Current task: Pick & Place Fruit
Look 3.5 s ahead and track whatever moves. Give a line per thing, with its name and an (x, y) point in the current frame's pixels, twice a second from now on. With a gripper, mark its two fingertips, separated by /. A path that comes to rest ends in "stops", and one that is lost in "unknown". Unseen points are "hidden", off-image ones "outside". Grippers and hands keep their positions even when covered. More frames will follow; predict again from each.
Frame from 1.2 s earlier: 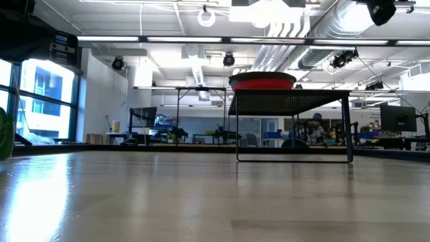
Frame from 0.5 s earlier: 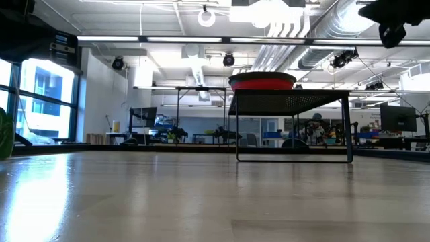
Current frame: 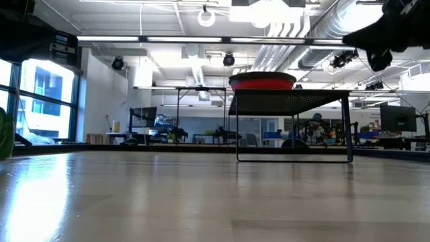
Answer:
robot's right gripper: (344, 38)/(344, 38) (339, 59)/(339, 60) stops

